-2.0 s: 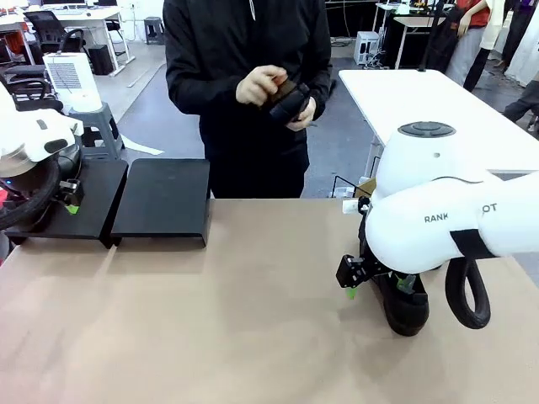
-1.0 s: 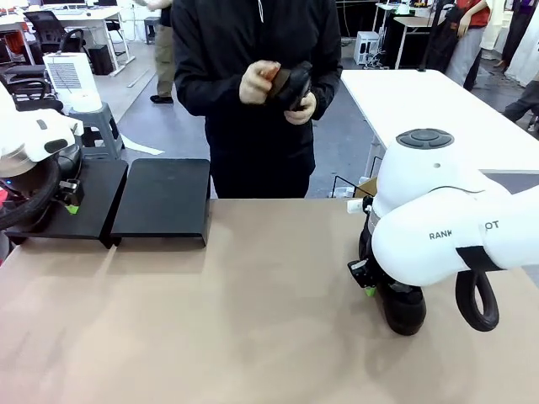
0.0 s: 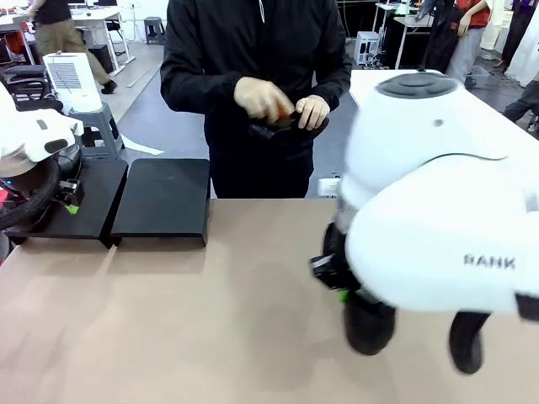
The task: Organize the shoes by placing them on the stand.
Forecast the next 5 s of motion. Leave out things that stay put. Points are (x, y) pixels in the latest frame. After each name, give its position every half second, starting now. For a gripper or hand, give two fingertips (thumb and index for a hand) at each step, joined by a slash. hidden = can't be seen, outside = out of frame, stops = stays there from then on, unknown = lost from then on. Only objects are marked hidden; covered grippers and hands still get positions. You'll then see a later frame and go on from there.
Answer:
black leather buckle shoe: (359, 289) (281, 321) (276, 316) stops
black leather shoe: (288, 125) (288, 131) (285, 135) (284, 136) (284, 136) (284, 137) (291, 125) (298, 112) (299, 113) (301, 118) (304, 116)
wooden shoe brush: (280, 114) (282, 123) (286, 118) (283, 121) (280, 123) (276, 126) (284, 109) (291, 93) (291, 98) (290, 88) (296, 87)
hand on the left: (283, 106)/(292, 111) (285, 115)/(293, 122) (289, 109)/(298, 115) (286, 112)/(295, 118) (284, 115)/(293, 121) (281, 118)/(290, 125) (286, 104)/(294, 104) (291, 90)/(297, 84) (291, 93)/(296, 88) (291, 82)/(301, 77) (295, 78)/(306, 74)
hand on the right: (297, 109)/(301, 127) (296, 112)/(299, 133) (300, 114)/(304, 138) (299, 114)/(305, 137) (298, 115)/(305, 137) (297, 116)/(306, 136) (309, 108)/(306, 128) (320, 99)/(307, 120) (307, 87)/(300, 112) (307, 89)/(298, 114) (318, 98)/(296, 114)
robot's left gripper: (74, 209)/(46, 203) (74, 209)/(46, 203) (74, 209)/(46, 203) (74, 209)/(46, 203) (74, 209)/(46, 203) (74, 209)/(46, 203) (74, 209)/(46, 203) (74, 209)/(47, 203) (116, 224)/(85, 222) (118, 227)/(87, 225) (206, 301)/(173, 303)
robot's right gripper: (350, 295)/(347, 295) (272, 327)/(269, 328) (268, 322)/(252, 324) (278, 313)/(237, 315) (284, 314)/(235, 316) (284, 314)/(234, 316) (284, 314)/(234, 316) (305, 309)/(255, 312) (426, 296)/(372, 289) (448, 292)/(393, 278) (443, 293)/(389, 282)

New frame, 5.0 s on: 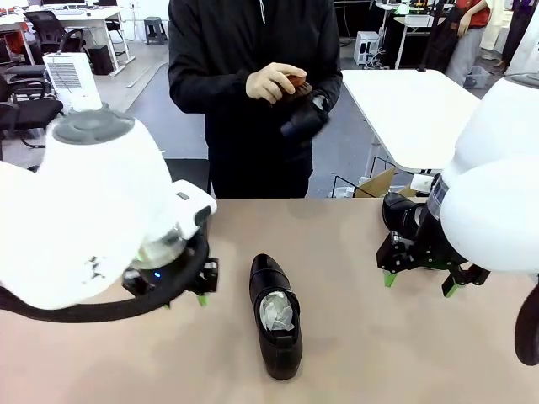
black leather buckle shoe: (276, 316) (276, 316) (276, 316) (276, 317) (276, 317) (276, 318) (262, 308) (228, 283) (194, 258) (117, 201) (98, 184)
black leather shoe: (304, 116) (309, 110) (314, 105) (319, 108) (320, 108) (321, 108) (322, 108) (324, 108) (325, 108) (329, 99) (330, 91)
wooden shoe brush: (296, 87) (292, 81) (291, 77) (297, 82) (297, 85) (297, 89) (297, 91) (299, 89) (302, 87) (304, 83) (304, 80)
hand on the left: (295, 78)/(306, 74) (291, 72)/(302, 67) (290, 67)/(301, 62) (297, 72)/(308, 67) (298, 76)/(309, 72) (299, 81)/(310, 77) (301, 83)/(312, 79) (304, 82)/(315, 77) (307, 80)/(318, 75) (305, 77)/(317, 72) (303, 70)/(314, 72)
hand on the right: (318, 98)/(296, 114) (320, 88)/(288, 108) (322, 81)/(283, 104) (326, 84)/(293, 110) (321, 86)/(299, 119) (316, 87)/(305, 128) (314, 88)/(309, 134) (317, 88)/(309, 133) (319, 88)/(308, 132) (323, 90)/(301, 115) (321, 96)/(300, 102)
robot's left gripper: (206, 301)/(173, 303) (226, 301)/(194, 307) (261, 319)/(227, 324) (276, 327)/(244, 330) (273, 337)/(246, 341) (263, 339)/(260, 339) (255, 328)/(253, 328) (131, 249)/(129, 248) (161, 268)/(158, 268) (71, 203)/(68, 202) (68, 195)/(66, 195)

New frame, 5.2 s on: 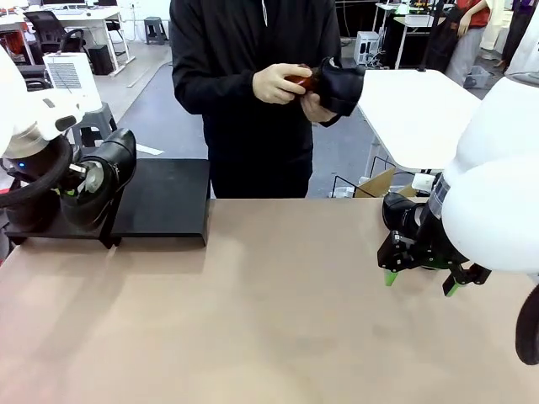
black leather buckle shoe: (99, 179) (99, 183) (97, 183) (93, 180) (91, 182) (88, 189) stops
black leather shoe: (332, 88) (341, 89) (337, 97) (325, 108) (327, 115) (328, 93) (320, 95) (304, 108) (324, 113) (387, 147) (449, 195)
wooden shoe brush: (302, 80) (288, 81) (298, 82) (323, 82) (329, 90) (302, 93) (262, 106) (243, 117) (250, 122) (262, 125) (270, 128)
hand on the left: (302, 68)/(312, 73) (287, 68)/(295, 77) (300, 69)/(308, 73) (331, 70)/(341, 63) (339, 79)/(348, 75) (302, 81)/(308, 95) (263, 93)/(267, 109) (244, 104)/(248, 120) (251, 110)/(255, 127) (264, 114)/(267, 132) (273, 117)/(273, 135)
hand on the right: (319, 98)/(302, 99) (337, 102)/(315, 104) (344, 109)/(319, 117) (344, 117)/(318, 135) (345, 122)/(317, 140) (320, 106)/(306, 109) (310, 105)/(298, 106) (281, 114)/(295, 129) (307, 117)/(318, 129) (379, 139)/(390, 148) (447, 173)/(464, 183)
robot's left gripper: (70, 194)/(68, 194) (72, 200)/(70, 200) (71, 199)/(70, 199) (69, 198)/(67, 198) (67, 202)/(65, 202) (73, 202)/(55, 203) (81, 190)/(39, 191) (84, 193)/(40, 193) (92, 193)/(49, 192) (128, 218)/(85, 213) (128, 210)/(85, 206)
robot's right gripper: (444, 292)/(389, 281) (444, 292)/(389, 281) (444, 292)/(389, 281) (444, 292)/(389, 281) (444, 292)/(389, 281) (444, 292)/(389, 281) (444, 293)/(389, 281) (444, 293)/(389, 281) (444, 293)/(389, 281) (444, 293)/(389, 281) (465, 292)/(408, 281)

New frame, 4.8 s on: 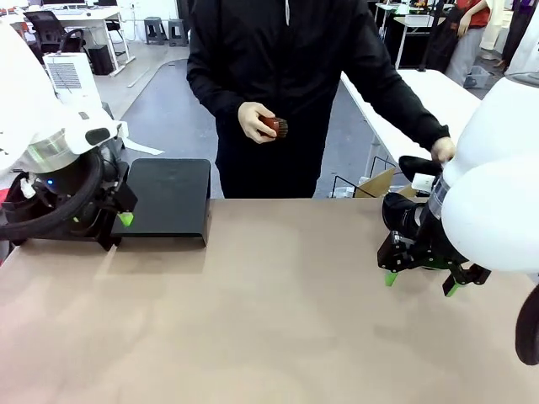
black leather shoe: (443, 180) (457, 218) (462, 228) stops
wooden shoe brush: (272, 127) (268, 130) (265, 132) (257, 132) (230, 130) (225, 130) (248, 129) (255, 127) stops
hand on the left: (275, 116)/(275, 134) (271, 118)/(270, 137) (268, 120)/(267, 139) (259, 120)/(260, 140) (231, 118)/(233, 137) (225, 120)/(227, 139) (248, 119)/(250, 138) (255, 116)/(257, 136) stops
hand on the right: (440, 159)/(452, 167) (456, 195)/(482, 207) (458, 192)/(484, 197) (426, 181)/(446, 180) (302, 178)/(305, 186) (302, 177)/(306, 183) (302, 190)/(307, 197) (315, 193)/(321, 198) stops
robot's right gripper: (445, 293)/(390, 281) (531, 284)/(469, 275) (526, 284)/(465, 277) (514, 235)/(459, 229) (466, 206)/(425, 203) (463, 207)/(422, 204) (470, 217)/(431, 215) (458, 219)/(433, 219) (450, 226)/(426, 226) (441, 229)/(426, 230) (436, 230)/(434, 230)

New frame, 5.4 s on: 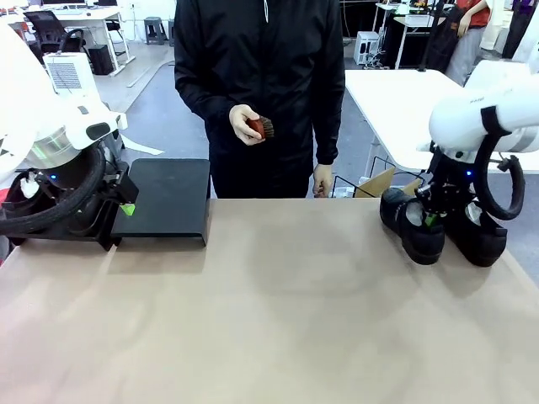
black leather strap shoe: (412, 226) (391, 235) (382, 237) (341, 271) (303, 300) (294, 306) stops
robot's left gripper: (130, 211)/(87, 207) (130, 211)/(87, 207) (130, 211)/(87, 207) (130, 211)/(87, 207) (130, 211)/(87, 207) (130, 211)/(87, 207) (130, 211)/(87, 207) (130, 211)/(87, 207) (130, 211)/(87, 207) (161, 216)/(118, 214) (233, 240)/(186, 244)
robot's right gripper: (432, 225)/(431, 225) (413, 234)/(412, 234) (412, 234)/(411, 234) (357, 275)/(355, 275) (315, 303)/(314, 303) (321, 303)/(302, 301) (342, 301)/(301, 294) (342, 300)/(298, 292) (343, 299)/(299, 291) (461, 252)/(414, 233) (489, 255)/(443, 230)

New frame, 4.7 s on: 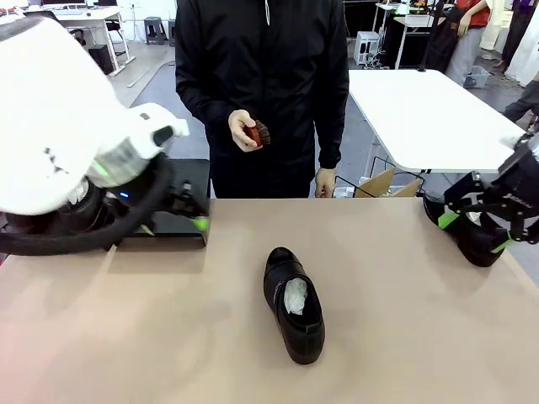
black leather strap shoe: (294, 306) (294, 306) (294, 306) (294, 306) (294, 306) (294, 306) (294, 306) (296, 306) (291, 286) (247, 231) (203, 188)
robot's left gripper: (208, 228)/(162, 230) (233, 241)/(186, 244) (340, 286)/(286, 285) (350, 296)/(299, 296) (363, 311)/(313, 309) (355, 309)/(308, 310) (344, 310)/(310, 311) (328, 314)/(318, 314) (318, 314)/(316, 314) (285, 226)/(283, 226) (217, 199)/(214, 199)

